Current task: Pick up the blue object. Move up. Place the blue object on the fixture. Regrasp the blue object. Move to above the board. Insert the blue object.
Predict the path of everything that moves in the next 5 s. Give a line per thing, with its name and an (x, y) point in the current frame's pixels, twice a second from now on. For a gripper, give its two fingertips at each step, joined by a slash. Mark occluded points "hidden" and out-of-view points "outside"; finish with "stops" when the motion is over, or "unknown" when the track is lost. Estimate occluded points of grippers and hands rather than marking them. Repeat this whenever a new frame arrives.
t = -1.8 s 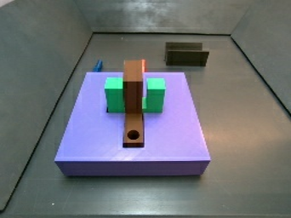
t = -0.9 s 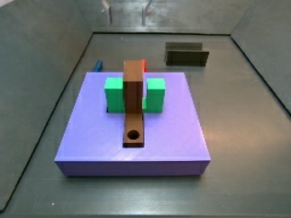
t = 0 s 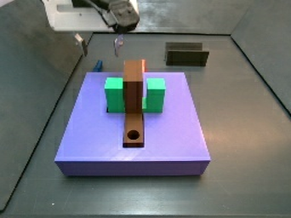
blue peg: (96, 69) (96, 69) (96, 69) (96, 69) (96, 69) (96, 69) (96, 69) (95, 69) (93, 69) (88, 60) (98, 50)
gripper: (116, 56)/(86, 56) (112, 68)/(83, 68) (112, 73)/(82, 73) (111, 74)/(82, 75) (111, 75)/(81, 75) (110, 76)/(81, 76) (101, 77)/(88, 77) (100, 77)/(87, 77) (99, 77)/(86, 77) (96, 65)/(83, 65) (100, 57)/(86, 57)

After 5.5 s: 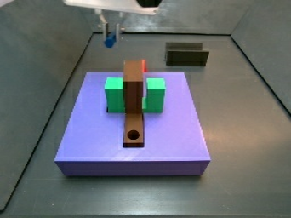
blue peg: (110, 40) (137, 34) (153, 30) (168, 25) (174, 30) (179, 35) (185, 40) (184, 45) stops
gripper: (120, 42)/(105, 40) (145, 34)/(131, 35) (162, 30)/(148, 33) (175, 26)/(161, 28) (184, 26)/(170, 28) (192, 29)/(179, 32) (192, 39)/(179, 42) (191, 46)/(178, 49) (200, 44)/(171, 49) (198, 27)/(168, 30) (223, 11)/(190, 17)

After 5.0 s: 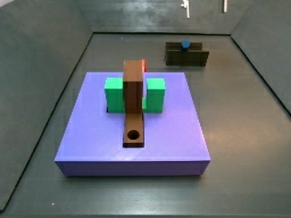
gripper: (223, 11)/(190, 17) (228, 14)/(193, 18) (225, 16)/(191, 19) (213, 17)/(181, 19) (207, 26)/(176, 29) (206, 32)/(175, 36) (202, 39)/(173, 44) (199, 45)/(170, 48) (190, 46)/(177, 47) (190, 45)/(177, 46) (192, 44)/(179, 45)

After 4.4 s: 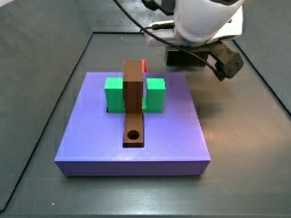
blue peg: hidden hidden (187, 44) hidden hidden hidden hidden hidden hidden (141, 47) (140, 84)
gripper: (190, 45)/(177, 46) (191, 44)/(178, 45) (195, 41)/(182, 42) outside outside outside outside outside outside (160, 38)/(127, 36) (156, 72)/(123, 70)

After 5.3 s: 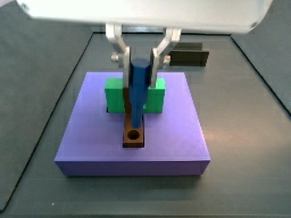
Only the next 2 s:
blue peg: (139, 92) (133, 104) (130, 108) (134, 110) (137, 111)
gripper: (154, 82)/(123, 81) (146, 95)/(118, 95) (144, 100)/(116, 101) (153, 99)/(125, 101) (149, 104)/(123, 107)

